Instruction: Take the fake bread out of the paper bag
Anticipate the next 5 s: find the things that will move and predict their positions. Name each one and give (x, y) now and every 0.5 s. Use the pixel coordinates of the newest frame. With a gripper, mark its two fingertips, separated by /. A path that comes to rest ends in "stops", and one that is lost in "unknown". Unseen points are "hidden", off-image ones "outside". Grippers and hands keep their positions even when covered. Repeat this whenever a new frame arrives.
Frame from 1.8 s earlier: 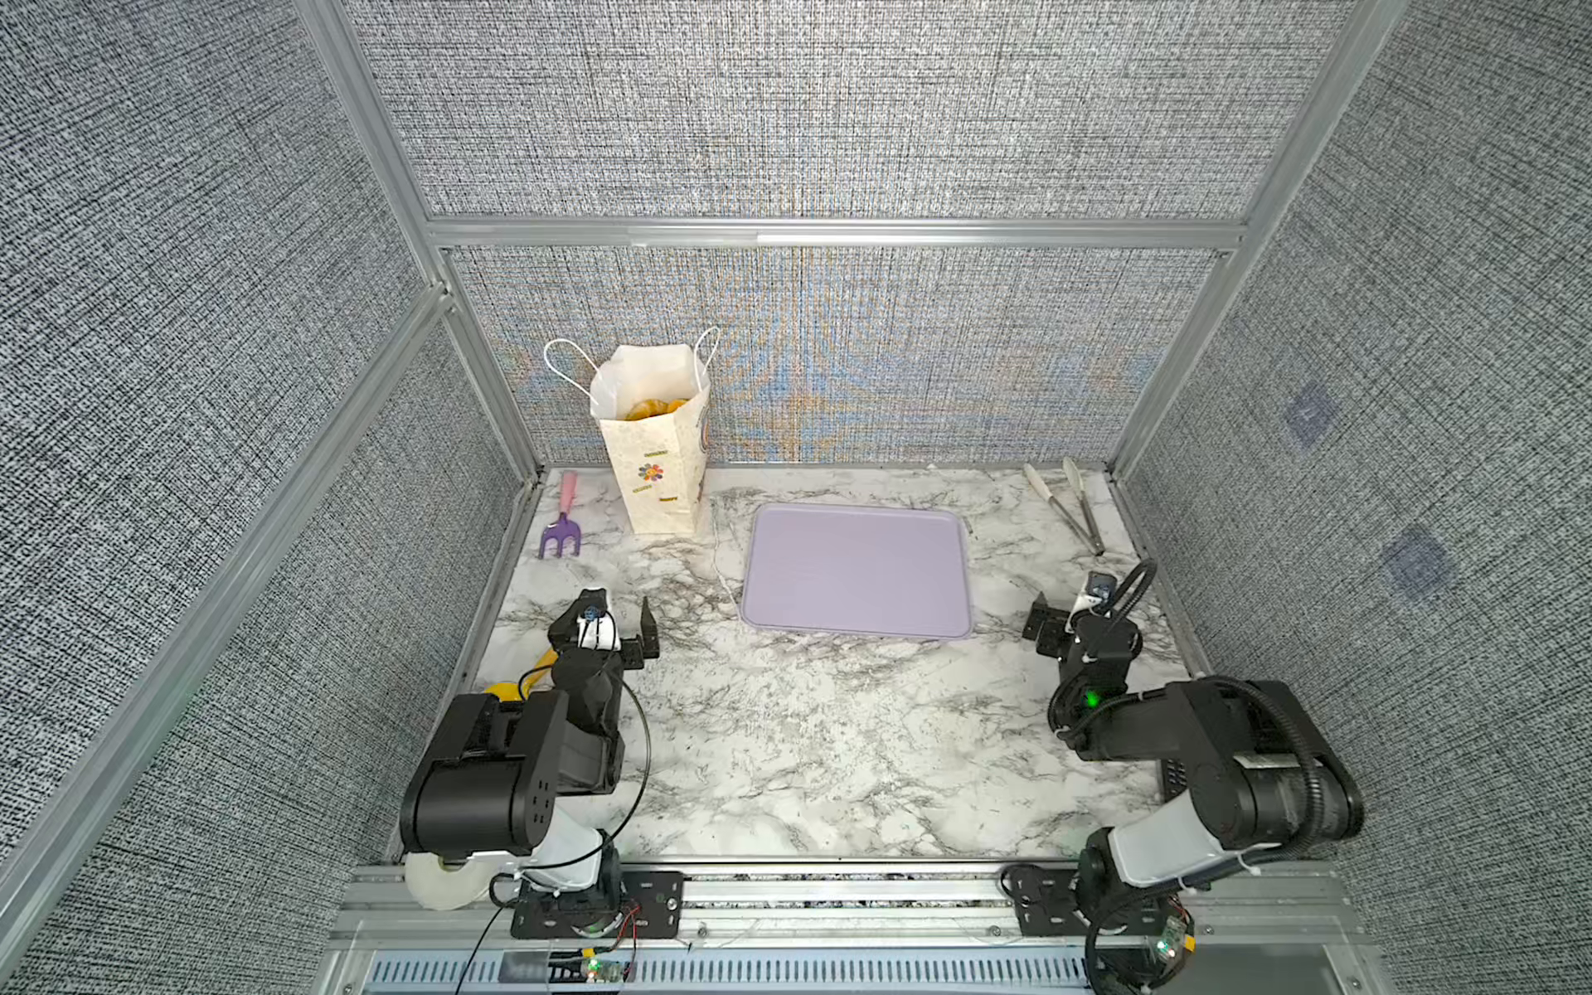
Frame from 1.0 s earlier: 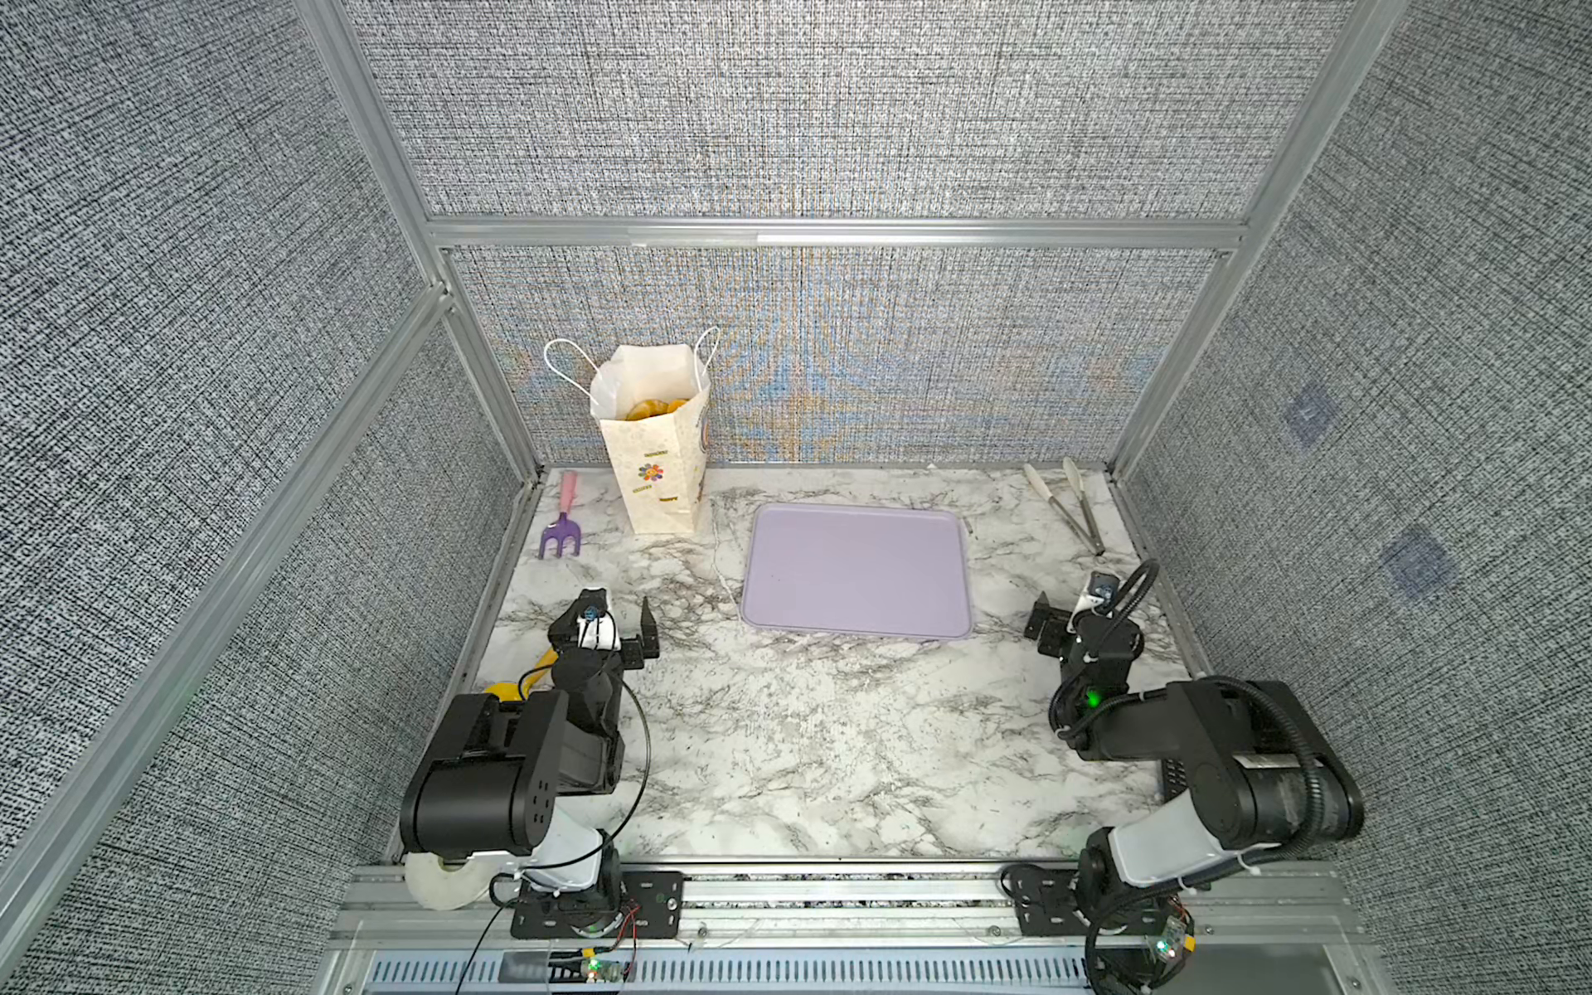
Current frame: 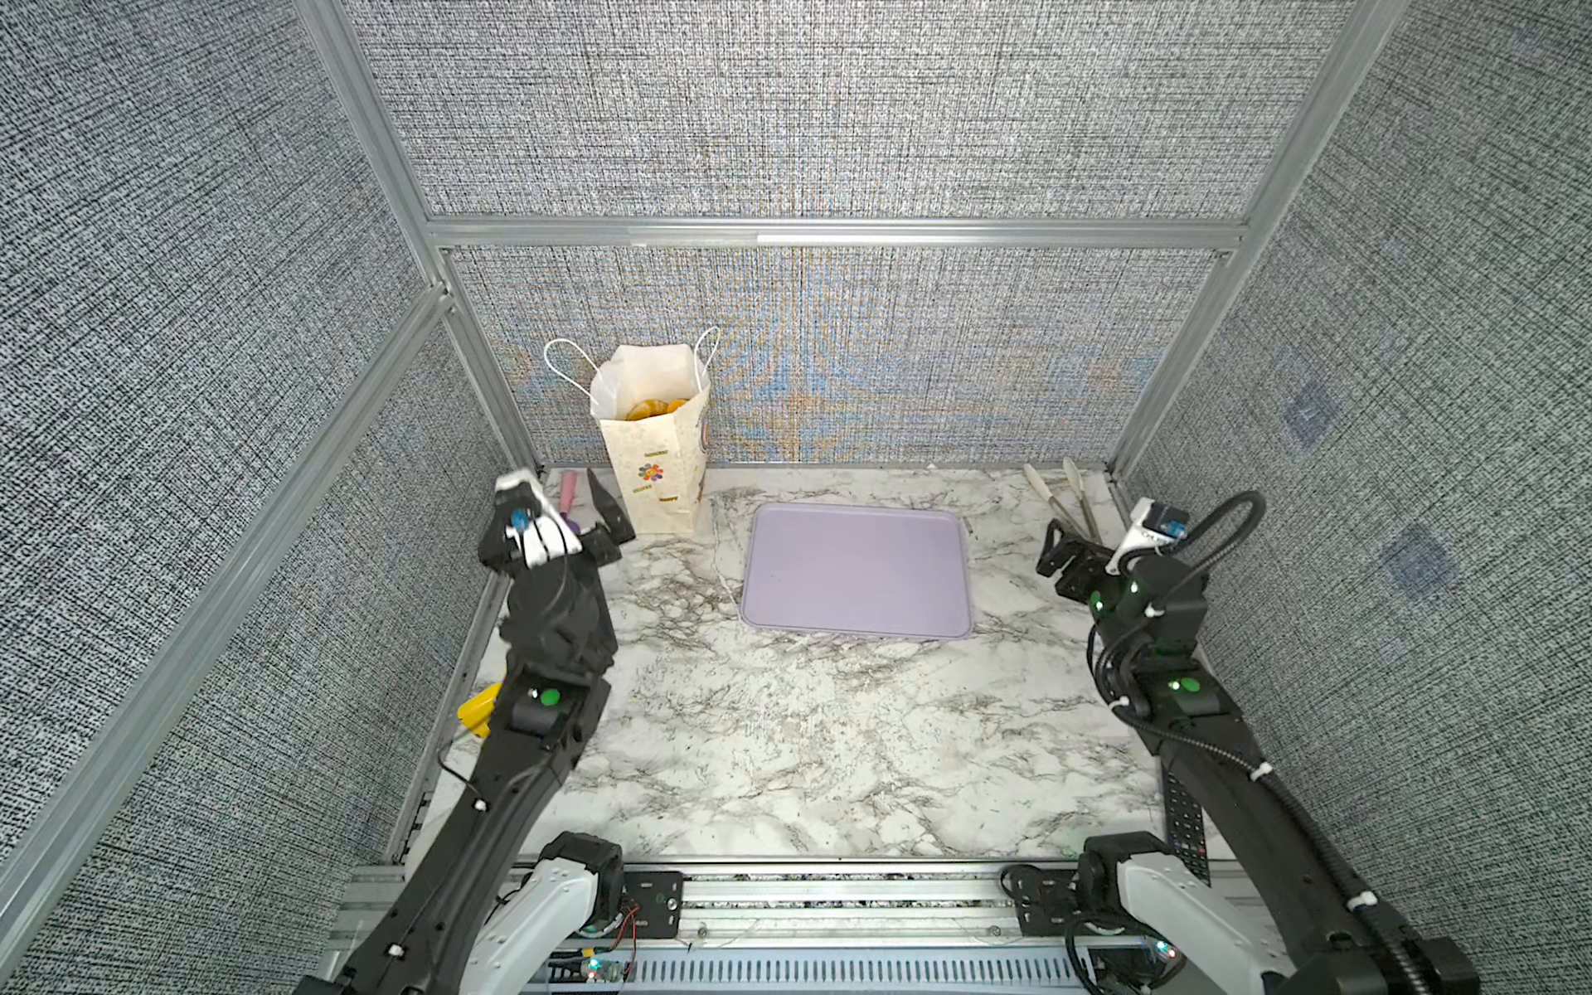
white paper bag: (654, 440) (654, 440) (654, 440) (654, 440) (654, 440) (659, 444) (663, 456) (655, 499) (646, 542) stops
ridged ring bread: (647, 410) (647, 410) (647, 410) (647, 410) (647, 410) (654, 416) (658, 432) (641, 476) (624, 516) stops
oval orange bread: (674, 410) (674, 410) (674, 410) (674, 410) (674, 410) (684, 422) (690, 443) (672, 480) (657, 516) stops
small golden bread roll: hidden hidden hidden hidden hidden hidden (649, 443) (637, 492) (622, 537) stops
left gripper: (522, 475)/(590, 468) (551, 429)/(595, 435) (580, 383)/(600, 402) (594, 380)/(607, 398) (602, 389)/(613, 404) (609, 391)/(618, 405) (614, 404)/(621, 419) (610, 469)/(617, 484) (598, 521)/(605, 536) (595, 507)/(604, 525) (584, 507)/(592, 523)
right gripper: (1052, 520)/(1112, 522) (1015, 546)/(1062, 544) (978, 573)/(1013, 566) (966, 591)/(998, 583) (963, 596)/(996, 589) (964, 601)/(996, 593) (963, 608)/(996, 601) (956, 628)/(990, 621) (950, 644)/(985, 636) (950, 648)/(984, 641) (948, 656)/(980, 649)

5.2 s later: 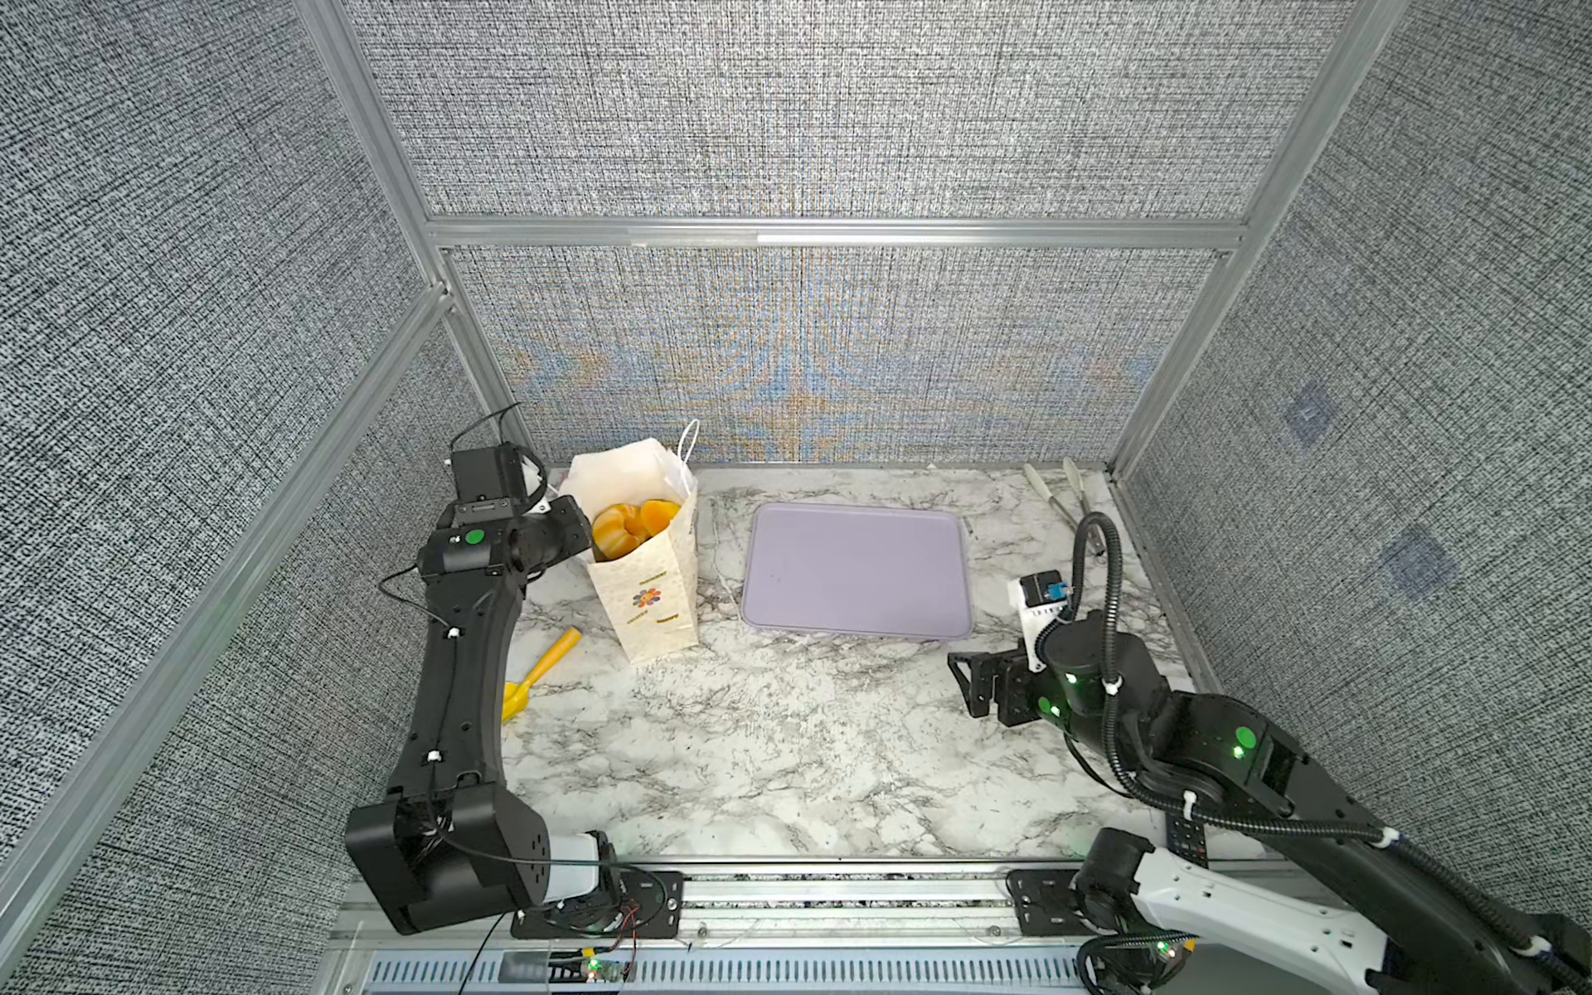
white paper bag: (637, 545) (637, 545) (642, 540) (651, 526) (668, 562) (682, 592) (682, 595) (684, 607) stops
ridged ring bread: (617, 520) (617, 520) (625, 512) (647, 496) (679, 530) (692, 557) (692, 560) (692, 575) (687, 585) (684, 599) hidden
oval orange bread: (654, 520) (654, 520) (664, 517) (685, 522) (693, 578) (699, 602) (699, 604) (701, 614) (701, 617) (701, 624) (699, 634)
small golden bread roll: (614, 542) (614, 542) (619, 532) (620, 530) (640, 590) (649, 614) (652, 619) (654, 629) (654, 637) hidden hidden
left gripper: (580, 507)/(587, 522) (584, 507)/(591, 522) (588, 496)/(594, 509) (601, 470)/(603, 482) (630, 514)/(635, 524) (649, 565)/(654, 572) (649, 562)/(654, 570) (654, 585)/(659, 592) (657, 597)/(662, 604) (664, 613)/(669, 621) (669, 624)/(674, 629)
right gripper: (948, 659)/(978, 652) (948, 659)/(978, 652) (953, 656)/(981, 648) (960, 647)/(987, 645) (942, 656)/(971, 649) (873, 677)/(905, 662) (978, 597)/(1005, 585) (1075, 522)/(1090, 500) (1065, 535)/(1090, 515) stops

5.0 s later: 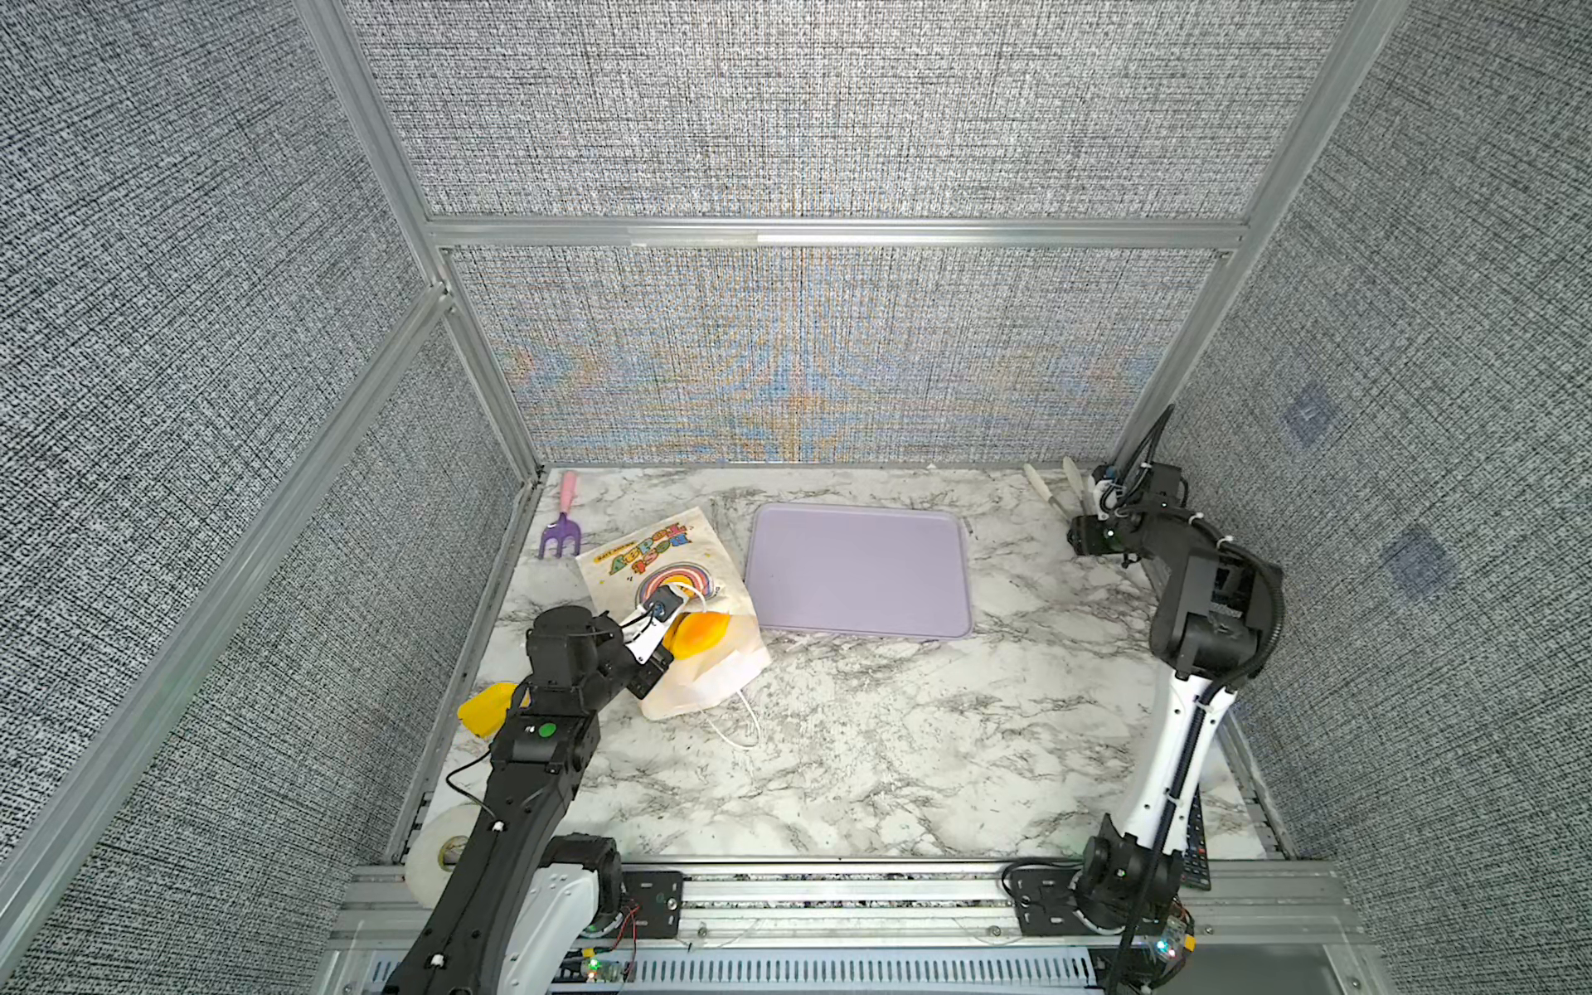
white-tipped metal tongs: (1072, 505) (1066, 506) (1059, 506) (1057, 502) (1057, 502) (1055, 502) (1059, 506) (1048, 554) (1042, 580) stops
right gripper: (1070, 537)/(1094, 522) (1058, 539)/(1084, 532) (1049, 534)/(1075, 530) (1047, 512)/(1072, 510) (1042, 510)/(1069, 507) (1035, 505)/(1065, 505) (1044, 513)/(1066, 513) (1033, 565)/(1057, 565) (1025, 592)/(1052, 592) stops

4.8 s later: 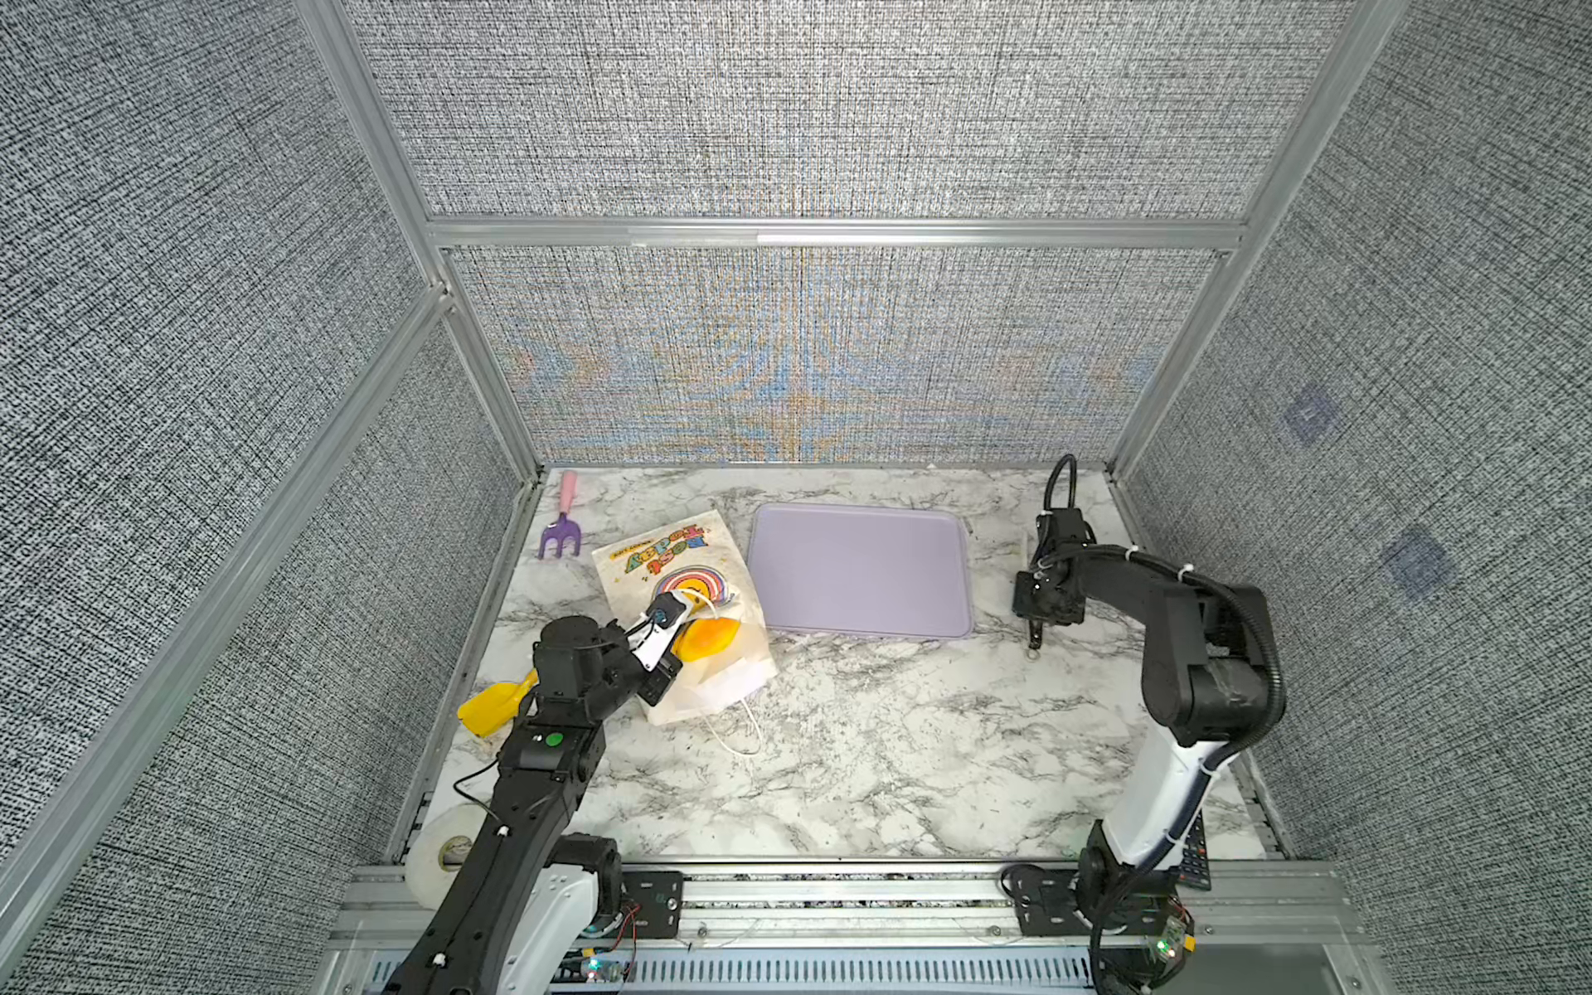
ridged ring bread: hidden hidden hidden (699, 614) hidden hidden hidden hidden hidden (706, 614) (723, 639)
white-tipped metal tongs: (1037, 590) (1072, 581) (1027, 601) (955, 645) (854, 711) (794, 692) (759, 674) (755, 656) (751, 639) (753, 649) (772, 689)
right gripper: (1020, 597)/(1045, 597) (1046, 595)/(1071, 590) (1015, 617)/(1033, 608) (957, 665)/(970, 651) (864, 736)/(878, 722) (800, 717)/(813, 704) (762, 696)/(775, 684) (753, 674)/(767, 663) (744, 652)/(759, 642) (747, 667)/(762, 655) (775, 709)/(788, 696)

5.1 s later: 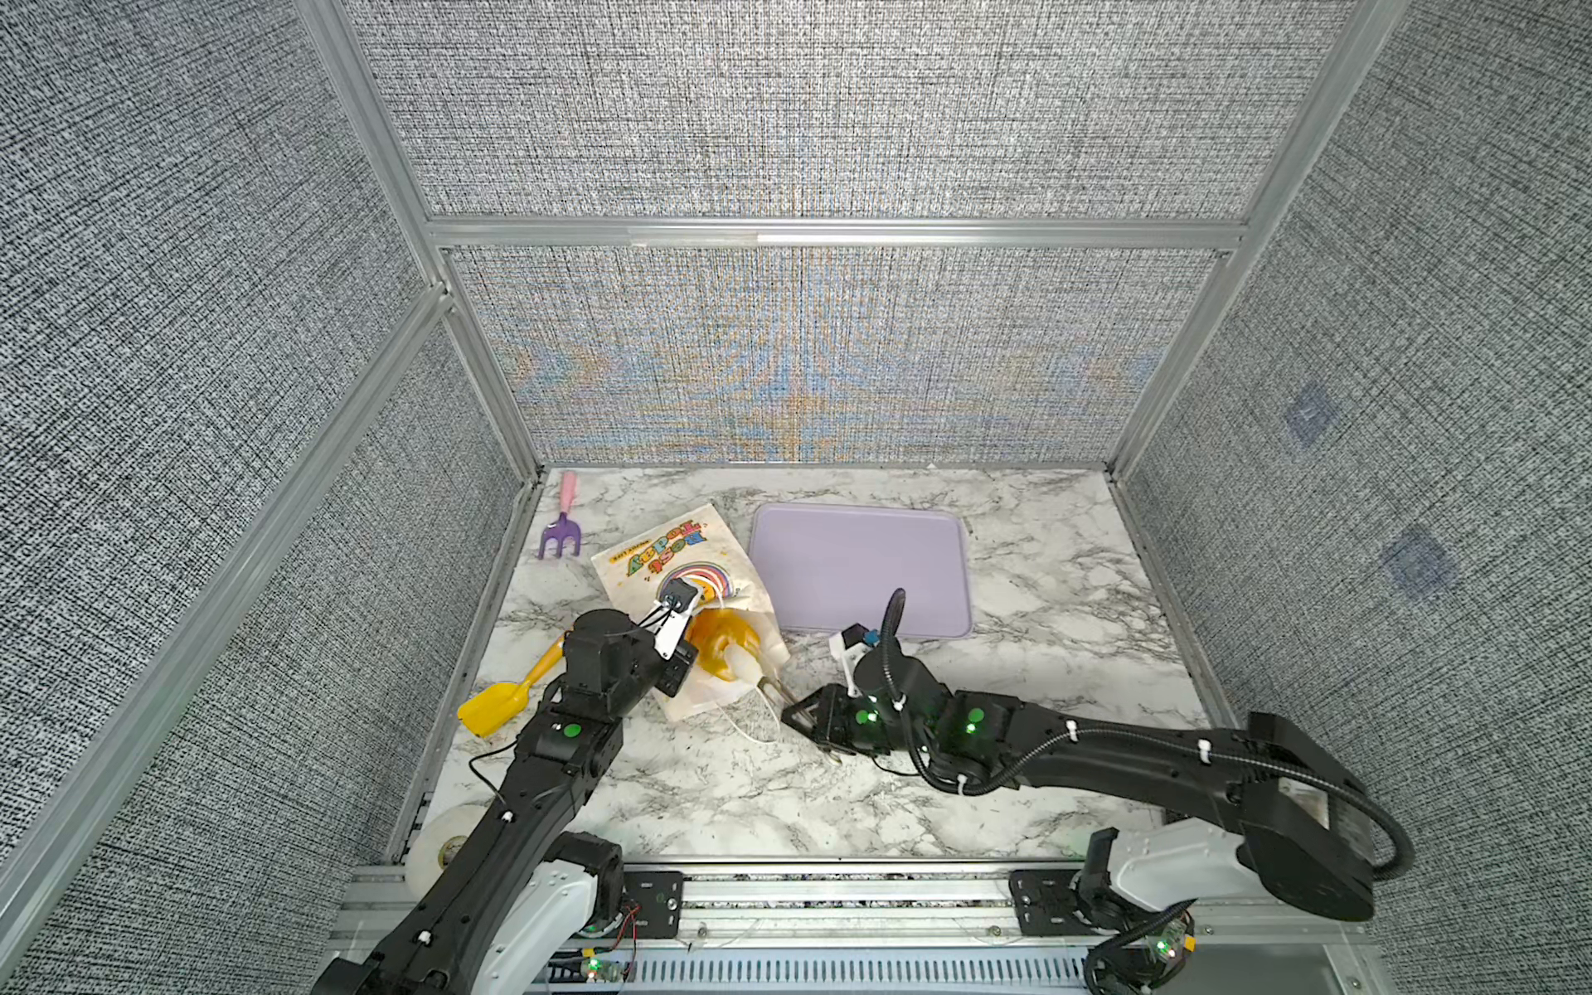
ridged ring bread: (726, 644) (808, 612) (930, 557) (955, 577) (936, 577) (925, 575) (892, 584) (873, 587) stops
white-tipped metal tongs: (776, 696) (876, 671) (973, 602) (985, 599) (959, 594) (944, 592) (924, 598) (913, 595) (828, 669) (769, 656) (747, 645)
right gripper: (781, 716)/(793, 704) (886, 693)/(901, 681) (973, 619)/(988, 607) (973, 607)/(992, 599) (945, 599)/(965, 592) (932, 595)/(950, 586) (912, 604)/(926, 588) (903, 607)/(918, 587) (830, 684)/(843, 666) (770, 671)/(785, 654) (747, 664)/(762, 647)

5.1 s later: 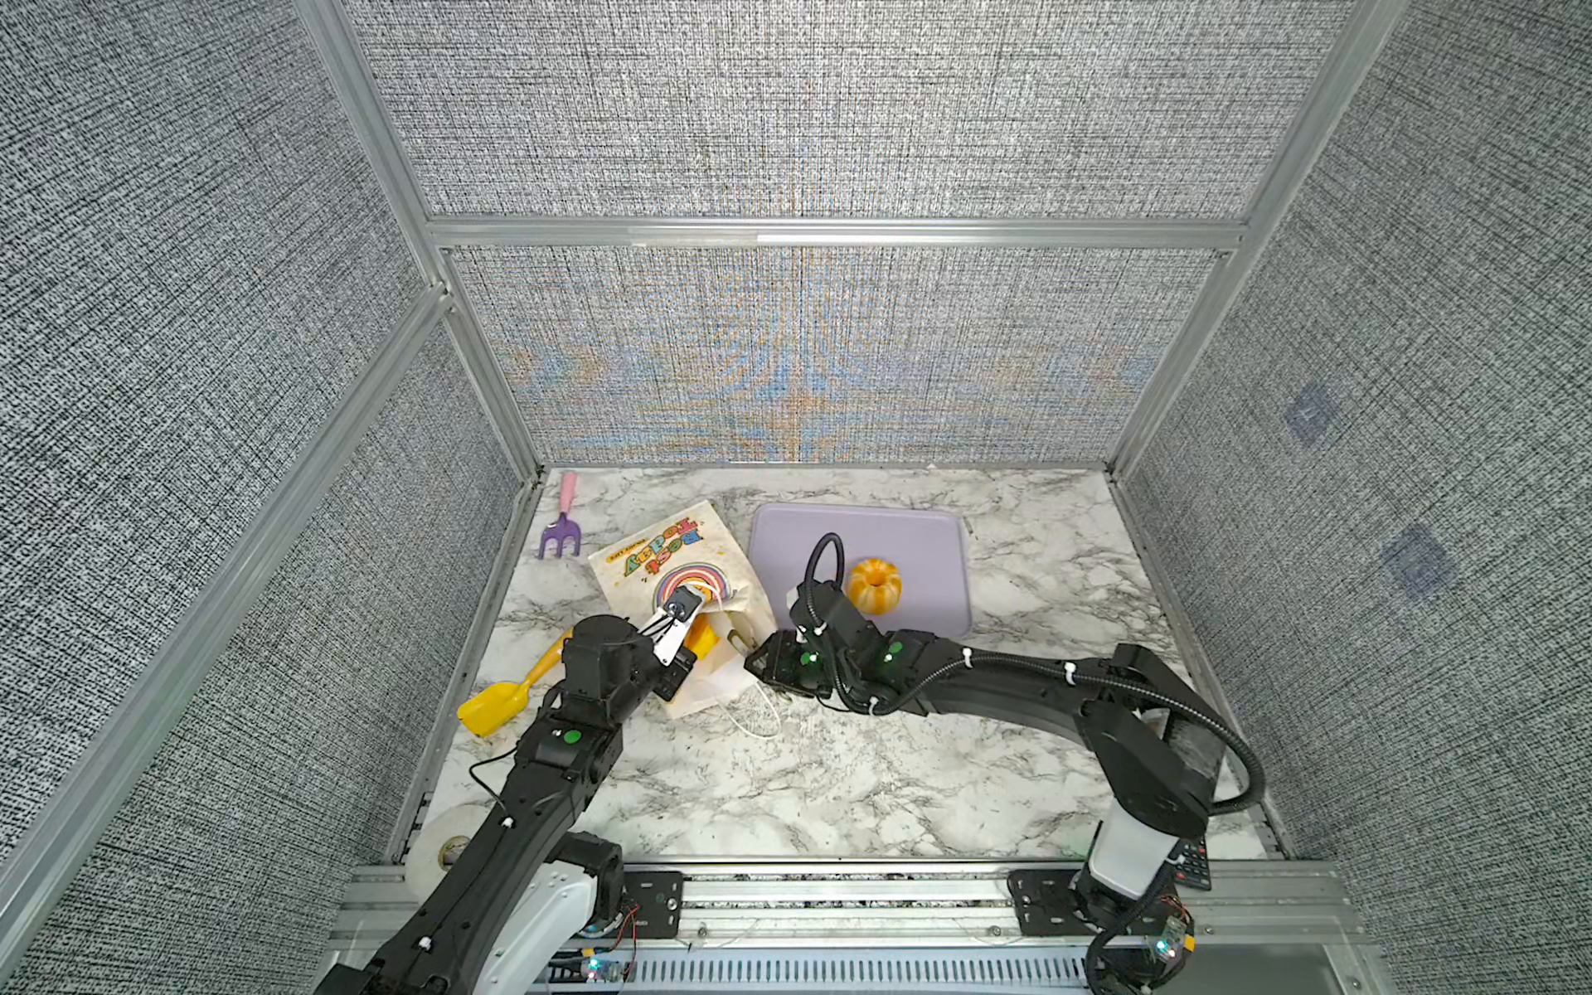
oval orange bread: (699, 634) (697, 633) (710, 647) (784, 643) (911, 576) (943, 564) (936, 571) stops
white-tipped metal tongs: (744, 644) (736, 645) (757, 668) (845, 678) (966, 626) (973, 597) (954, 607) (951, 624) (949, 642) stops
right gripper: (744, 664)/(759, 647) (737, 665)/(751, 651) (758, 686)/(770, 672) (841, 695)/(855, 681) (959, 648)/(976, 635) (963, 609)/(981, 602) (940, 609)/(961, 604) (940, 621)/(964, 614) (940, 632)/(967, 625) (945, 643)/(969, 631) (952, 652)/(971, 634)

